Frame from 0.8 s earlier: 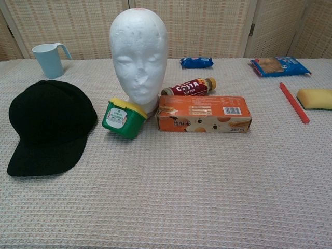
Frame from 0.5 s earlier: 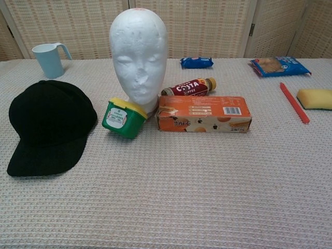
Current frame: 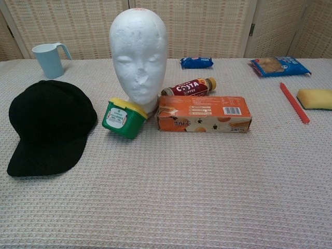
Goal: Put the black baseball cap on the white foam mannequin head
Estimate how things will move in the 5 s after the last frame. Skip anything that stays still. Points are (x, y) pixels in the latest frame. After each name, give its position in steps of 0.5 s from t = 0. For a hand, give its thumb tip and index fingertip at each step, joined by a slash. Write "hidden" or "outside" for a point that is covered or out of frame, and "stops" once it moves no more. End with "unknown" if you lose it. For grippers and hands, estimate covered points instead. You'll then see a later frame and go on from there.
black baseball cap: (51, 127) (51, 127) (51, 127) (51, 127) (51, 126) (48, 114) (38, 84) (52, 47) (80, 11) (126, 4) (139, 24)
left five-fingered robot hand: outside (34, 202)/(45, 179) (45, 192)/(61, 165) (47, 179)/(60, 158) (42, 169)/(52, 158) (32, 150)/(39, 143) (11, 104)/(15, 95) (25, 51)/(30, 43) (45, 9)/(50, 2) (127, 21)/(132, 10) (121, 46)/(126, 36)

